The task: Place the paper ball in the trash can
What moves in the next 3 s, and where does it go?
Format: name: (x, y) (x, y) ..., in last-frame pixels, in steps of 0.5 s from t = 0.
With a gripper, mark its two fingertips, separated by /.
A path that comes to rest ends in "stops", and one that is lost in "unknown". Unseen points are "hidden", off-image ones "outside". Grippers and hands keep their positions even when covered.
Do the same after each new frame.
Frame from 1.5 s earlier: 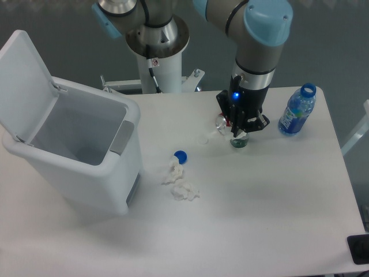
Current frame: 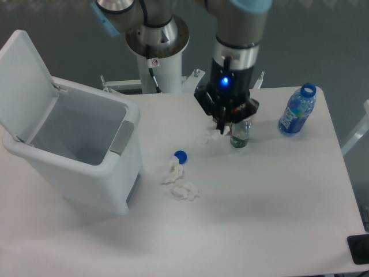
small white paper ball: (218, 130) (181, 115) (141, 105) (92, 109) (73, 114) hidden hidden
black two-finger gripper: (220, 132)/(223, 133) (186, 116)/(189, 117) (146, 105)/(150, 105) (96, 109)/(99, 110) (72, 113)/(81, 117) (57, 109)/(88, 124) (67, 109)/(110, 127)

